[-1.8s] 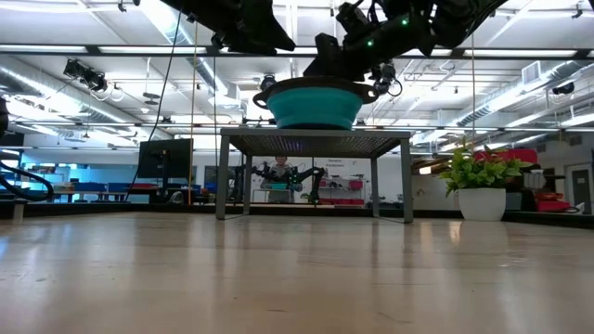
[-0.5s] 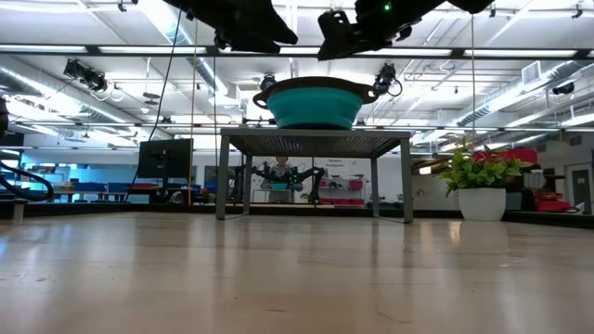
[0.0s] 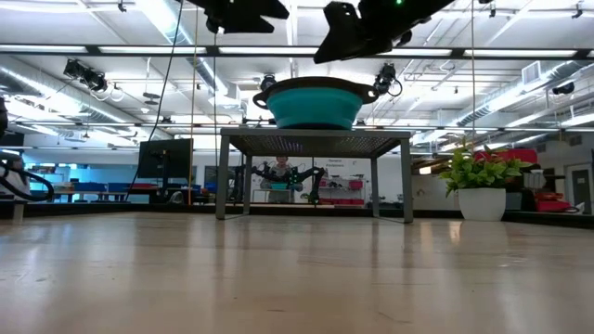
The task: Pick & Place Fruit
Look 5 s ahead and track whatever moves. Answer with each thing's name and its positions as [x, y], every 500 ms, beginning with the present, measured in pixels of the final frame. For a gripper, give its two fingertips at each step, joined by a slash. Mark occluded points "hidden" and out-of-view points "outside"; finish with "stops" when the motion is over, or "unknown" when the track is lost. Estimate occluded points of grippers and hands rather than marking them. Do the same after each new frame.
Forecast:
robot's left gripper: [273, 30]/[289, 15] [274, 25]/[290, 8] [278, 21]/[293, 2] [279, 20]/[293, 1] [279, 21]/[293, 2] [279, 22]/[293, 3] [278, 24]/[292, 6] stops
robot's right gripper: [315, 59]/[339, 56] [311, 66]/[330, 67] [304, 60]/[318, 66] [315, 58]/[316, 80] [479, 89]/[433, 136] outside outside outside outside outside outside

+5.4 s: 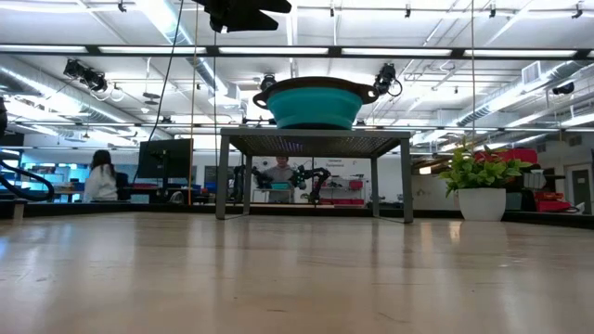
small red fruit with stem: hidden hidden hidden hidden hidden hidden hidden hidden hidden [339, 58] [315, 47]
robot's left gripper: [278, 26]/[291, 8] [278, 26]/[291, 8] [277, 26]/[291, 8] [277, 26]/[291, 8] [277, 26]/[291, 8] [277, 26]/[291, 8] [277, 26]/[291, 8] [277, 26]/[291, 8] [277, 27]/[291, 10] [266, 21]/[280, 3] [253, 12]/outside
robot's right gripper: outside outside outside outside outside outside outside outside outside [357, 73]/[361, 75] [303, 33]/[312, 34]

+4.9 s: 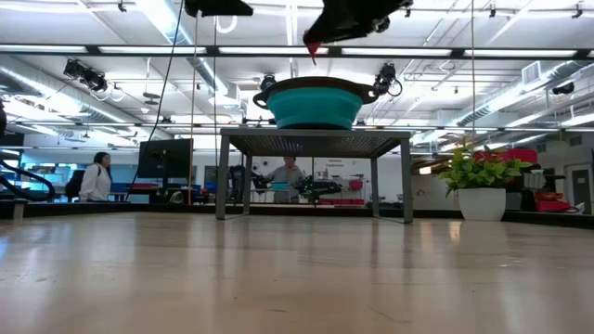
small red fruit with stem: [313, 44] [324, 61] hidden hidden hidden hidden hidden hidden hidden hidden hidden
robot's left gripper: [253, 12]/outside [253, 13]/outside [252, 14]/outside [252, 15]/outside [252, 15]/outside [252, 16]/outside [252, 16]/outside [254, 23]/[268, 1] [259, 31]/[275, 4] [253, 20]/outside [252, 16]/outside
robot's right gripper: [306, 41]/[314, 41] [316, 57]/[326, 56] [319, 72]/[334, 70] [315, 28]/[330, 28] [333, 1]/[335, 25] outside/[429, 12] outside/[532, 48] outside/[576, 122] outside outside outside

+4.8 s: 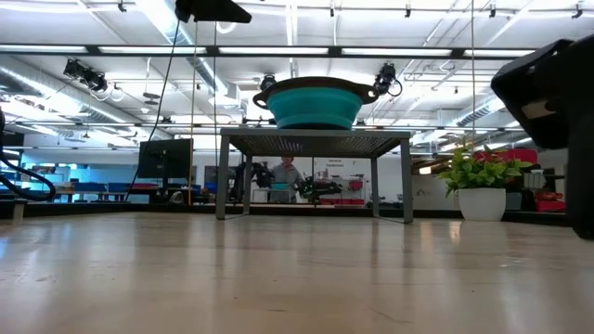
orange fruit with stem: hidden hidden hidden hidden hidden hidden hidden hidden hidden [365, 18] [334, 41]
robot's right gripper: outside outside outside outside outside outside outside outside outside/[444, 6] [356, 9]/[360, 15] [323, 45]/[333, 38]

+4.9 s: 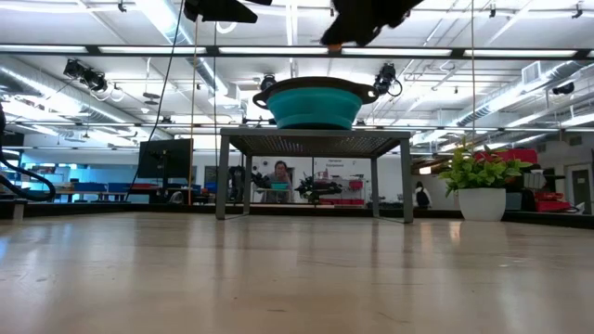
robot's left gripper: [257, 19]/outside [257, 18]/[272, 0] [257, 17]/outside [257, 17]/outside [257, 17]/outside [257, 18]/[272, 1] [257, 18]/[272, 2] [264, 14]/outside [270, 38]/[282, 17] stops
robot's right gripper: [325, 39]/[335, 32] [319, 42]/[330, 35] [319, 61]/[330, 58] [317, 78]/[328, 75] [318, 73]/[331, 70] [319, 65]/[335, 62] [324, 28]/[329, 38] [337, 15]/[334, 27] [340, 54]/[340, 55] [367, 57]/[366, 58] [418, 89]/[416, 91]

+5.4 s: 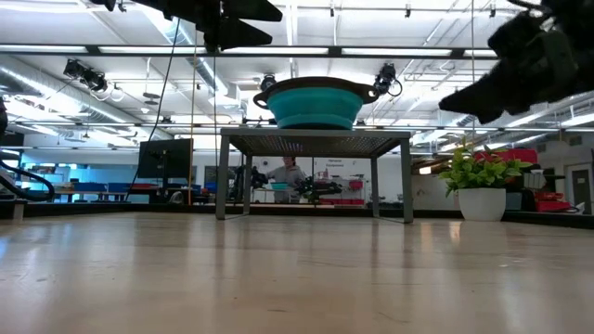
robot's left gripper: [272, 39]/[283, 16] [271, 42]/[283, 18] [269, 35]/[281, 13] [221, 53]/[224, 35] [175, 61]/[172, 48] [156, 27]/[150, 15] [155, 38]/[152, 31] [157, 48]/[153, 41] stops
robot's right gripper: [442, 102]/[440, 104] [451, 112]/[448, 114] [454, 104]/[451, 106] [459, 92]/[457, 94] [461, 96]/[459, 99] [460, 84]/[458, 87] [464, 77]/[461, 80] [463, 86]/[461, 88] [463, 76]/[461, 79] [462, 93]/[460, 95] [462, 93]/[460, 95]

